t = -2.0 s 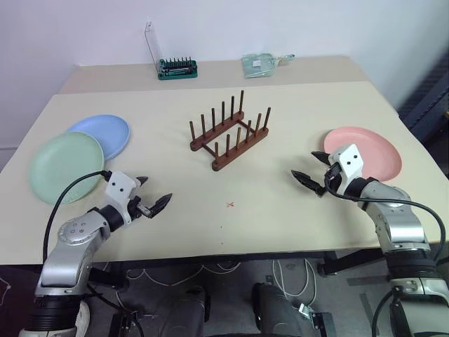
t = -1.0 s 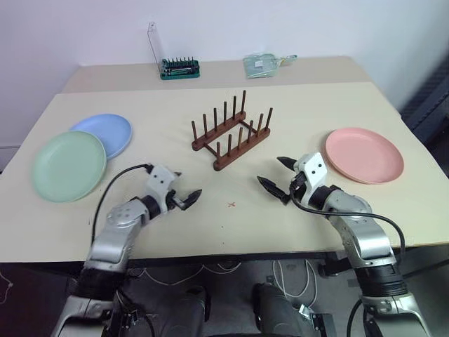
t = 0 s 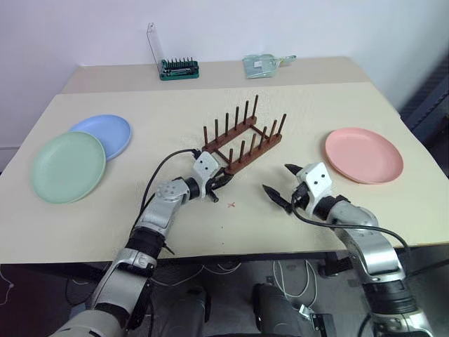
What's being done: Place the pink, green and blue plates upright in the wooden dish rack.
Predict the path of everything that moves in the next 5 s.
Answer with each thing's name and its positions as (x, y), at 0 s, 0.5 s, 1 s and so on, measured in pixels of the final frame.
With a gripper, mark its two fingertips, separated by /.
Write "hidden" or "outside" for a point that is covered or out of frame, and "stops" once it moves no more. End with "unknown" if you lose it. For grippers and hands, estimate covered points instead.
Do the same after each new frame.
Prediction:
wooden dish rack: (243, 138) (256, 157) (257, 158) (257, 158) (255, 144) stops
pink plate: (364, 155) (364, 155) (364, 155) (364, 155) (364, 155) (364, 155) (364, 155) (364, 155) (364, 155) (364, 155) (374, 154)
left gripper: (224, 167)/(234, 175) (221, 177)/(230, 195) (210, 192)/(217, 204) (236, 194)/(239, 198) (216, 171)/(219, 173) (212, 172)/(215, 175) (208, 175)/(211, 178) (218, 178)/(221, 183) (225, 175)/(228, 179) (244, 182)/(247, 187) (246, 183)/(248, 188)
right gripper: (262, 185)/(284, 164) (279, 200)/(299, 179) (288, 195)/(298, 184) (298, 183)/(300, 179) (288, 166)/(290, 164) (298, 168)/(301, 165) (311, 170)/(314, 168) (318, 171)/(325, 165) (324, 173)/(340, 158) (328, 180)/(345, 164) (343, 168)/(347, 164)

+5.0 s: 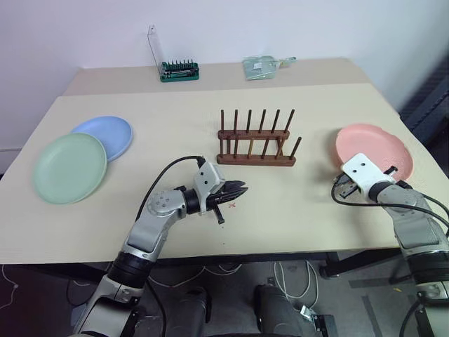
pink plate: (374, 154) (316, 70) (306, 87) (300, 104) (296, 117) stops
green plate: (69, 167) (69, 167) (69, 167) (69, 167) (69, 167) (69, 167) (70, 167) (77, 160) (103, 134) (149, 107) (194, 80)
left gripper: (246, 183)/(248, 188) (243, 182)/(246, 187) (244, 183)/(247, 188) (239, 179)/(242, 183) (224, 157)/(227, 161) (58, 152)/(67, 153) (41, 186)/(46, 193) (53, 187)/(56, 192) (67, 154)/(72, 159) (106, 114)/(112, 116) (145, 75)/(151, 74)
right gripper: (343, 168)/(347, 164) (314, 78)/(316, 76) (309, 79)/(311, 77) (325, 68)/(328, 66) (345, 50)/(368, 51) (242, 130)/(257, 107) (216, 148)/(229, 121) (216, 149)/(229, 120) (216, 147)/(229, 117) (213, 132)/(221, 118) (209, 118)/(213, 118)

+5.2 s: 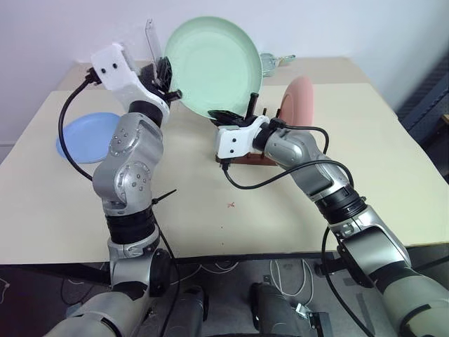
green plate: (213, 69) (221, 53) (246, 75) (255, 88) (259, 96) (260, 103) (267, 110) (273, 116) stops
blue plate: (95, 139) (95, 139) (95, 139) (95, 139) (95, 139) (95, 139) (95, 139) (95, 139) (95, 135) (97, 128) (159, 64)
left gripper: (161, 59)/(167, 57) (65, 66)/(98, 52) (173, 141)/(197, 153) (201, 157)/(222, 174) (202, 158)/(222, 175) (201, 158)/(222, 175) (138, 148)/(156, 153) (76, 139)/(90, 131) (66, 150)/(72, 154) (74, 153)/(77, 157) (120, 88)/(124, 87)
right gripper: (208, 112)/(210, 118) (209, 90)/(218, 88) (237, 82)/(242, 80) (243, 81)/(256, 78) (243, 79)/(266, 74) (238, 76)/(272, 62) (224, 83)/(257, 60) (210, 89)/(242, 58) (204, 96)/(234, 62) (202, 102)/(232, 67) (200, 133)/(216, 94)

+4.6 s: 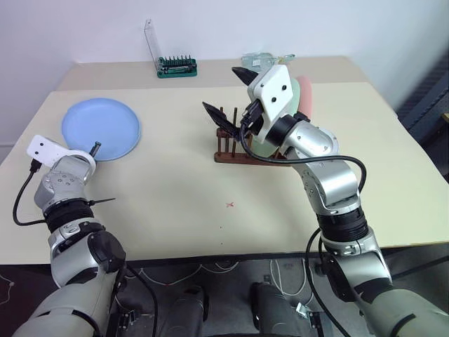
blue plate: (100, 129) (174, 48) (214, 57) (215, 54) (201, 62) (208, 41) (217, 69) (220, 93) (222, 114) (224, 114) (230, 114)
left gripper: (76, 151)/(79, 155) (130, 72)/(135, 70) (164, 72)/(170, 70) (164, 69)/(170, 68) (65, 40)/(88, 12) (91, 130)/(123, 131) (142, 154)/(167, 163) (174, 168)/(195, 183) (177, 170)/(199, 185) (180, 171)/(201, 185) (201, 173)/(219, 192)
right gripper: (202, 102)/(232, 67) (200, 140)/(213, 101) (213, 132)/(215, 95) (215, 114)/(213, 106) (203, 121)/(201, 113) (192, 77)/(206, 73) (206, 80)/(212, 77) (211, 88)/(214, 86) (208, 85)/(216, 84) (211, 76)/(244, 58) (290, 136)/(291, 133)

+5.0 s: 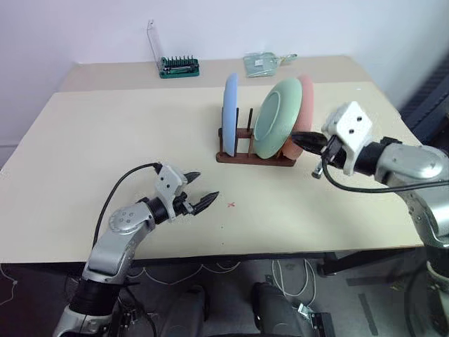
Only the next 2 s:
green plate: (276, 118) (269, 115) stops
left gripper: (201, 173)/(219, 192) (205, 176)/(223, 196) (208, 175)/(226, 195) (192, 166)/(211, 184) (177, 165)/(197, 181)
right gripper: (290, 136)/(291, 133) (277, 135)/(278, 131) (288, 143)/(289, 140) (315, 159)/(317, 155) (325, 164)/(327, 161)

